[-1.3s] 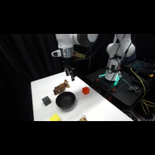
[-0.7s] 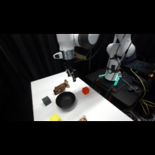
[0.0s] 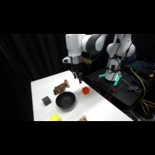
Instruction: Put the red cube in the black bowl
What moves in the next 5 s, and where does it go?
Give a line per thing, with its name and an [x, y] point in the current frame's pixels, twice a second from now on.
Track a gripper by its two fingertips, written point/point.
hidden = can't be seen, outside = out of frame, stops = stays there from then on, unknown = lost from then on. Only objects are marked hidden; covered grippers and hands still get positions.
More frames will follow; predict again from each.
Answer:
red cube: [86, 91] [86, 91] [86, 91] [86, 91] [86, 91] [86, 91] [86, 89] [86, 86] [83, 82] [77, 83] [71, 88]
gripper: [76, 79]/[81, 83] [79, 80]/[84, 85] [81, 82]/[86, 87] [83, 86]/[87, 91] [84, 88]/[89, 93] [84, 90]/[88, 94] [85, 90]/[87, 92] [85, 86]/[88, 89] [83, 82]/[85, 84] [77, 79]/[79, 82] [69, 83]/[71, 86]

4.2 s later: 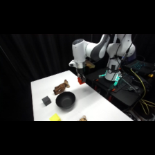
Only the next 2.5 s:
red cube: [81, 80] [75, 85] [68, 90] [66, 95] [67, 100] [68, 101]
gripper: [81, 80]/[83, 83] [74, 80]/[76, 83] [67, 87]/[69, 90] [66, 95]/[68, 99] [65, 95]/[68, 102] [64, 92]/[67, 99]

